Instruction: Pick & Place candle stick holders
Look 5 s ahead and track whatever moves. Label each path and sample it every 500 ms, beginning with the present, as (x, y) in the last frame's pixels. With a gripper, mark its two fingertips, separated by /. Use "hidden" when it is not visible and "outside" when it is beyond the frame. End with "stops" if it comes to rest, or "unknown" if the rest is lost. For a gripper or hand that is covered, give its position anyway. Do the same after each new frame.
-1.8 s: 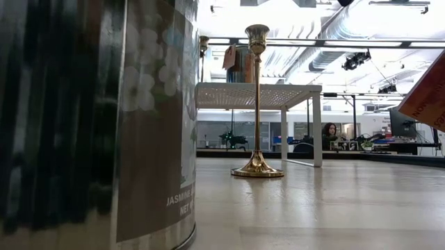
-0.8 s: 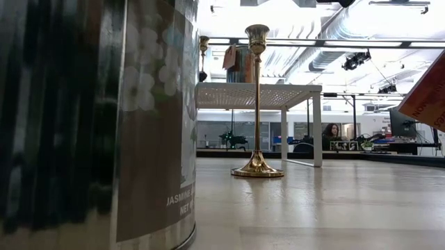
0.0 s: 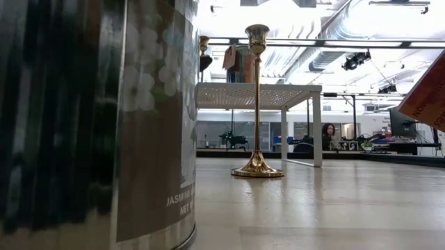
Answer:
short brass candlestick holder: (186, 43) (184, 53) (182, 52) (182, 48) (183, 44) (188, 45) (187, 31) (204, 21) (214, 17) (220, 19) (220, 19)
robot's left gripper: (172, 7)/outside (168, 18)/(171, 10) (170, 12)/(172, 5) (170, 11)/(172, 3) (170, 9)/(172, 0) (174, 11)/(175, 1) outside outside outside outside outside
robot's right gripper: outside outside outside outside outside outside outside outside outside outside/(220, 9) outside/(210, 12)

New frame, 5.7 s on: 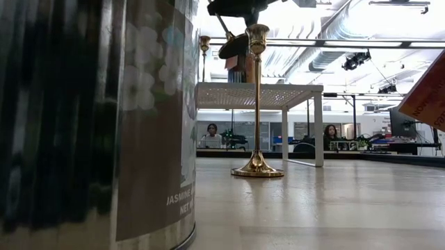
short brass candlestick holder: (221, 20) (233, 15) (254, 6) (263, 4) (272, 2) (263, 10) (258, 36) (247, 54) (241, 57) (237, 56) (233, 51)
robot's right gripper: (211, 7)/(211, 8) (213, 13)/(213, 13) outside outside outside (258, 4)/(258, 5) (258, 30)/(258, 30) (244, 50)/(244, 50) (237, 55)/(237, 55) (236, 54)/(236, 54) (230, 46)/(230, 46)

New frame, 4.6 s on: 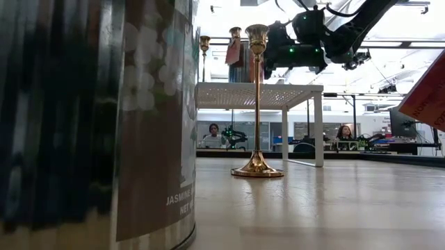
robot's right gripper: (236, 54)/(236, 54) (230, 45)/(230, 45) (227, 56)/(227, 56) (229, 58)/(229, 58) (231, 62)/(231, 62) (231, 66)/(231, 66) (231, 66)/(231, 67) (231, 67)/(231, 71) (231, 64)/(231, 71) (245, 59)/(246, 66) (284, 32)/(284, 39)

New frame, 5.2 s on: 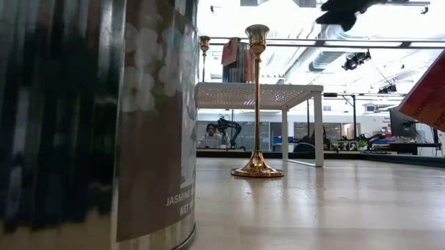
robot's right gripper: (316, 11)/(312, 22) outside/(352, 1) (375, 14)/(345, 36) (324, 51)/(304, 61) (281, 62)/(268, 69) (262, 65)/(251, 72) (255, 62)/(244, 69) (283, 92)/(270, 97) (368, 22)/(332, 45) (370, 23)/(335, 45) (401, 9)/(354, 37)

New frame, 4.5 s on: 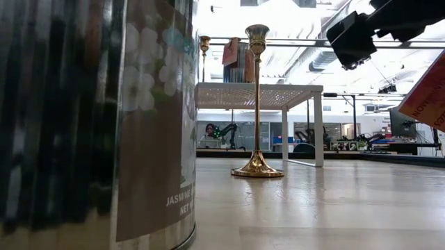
robot's right gripper: (367, 25)/(333, 46) (401, 9)/(354, 37) stops

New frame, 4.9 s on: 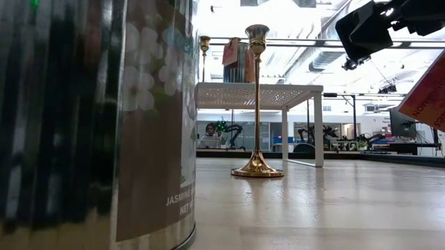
robot's left gripper: outside outside outside outside outside outside outside (70, 30)/outside (102, 47)/outside (114, 80)/outside (107, 79)/outside
robot's right gripper: (401, 13)/(354, 37) (401, 12)/(354, 37) (401, 12)/(353, 37) (401, 13)/(353, 37) (401, 13)/(354, 38) (398, 2)/(351, 29) stops

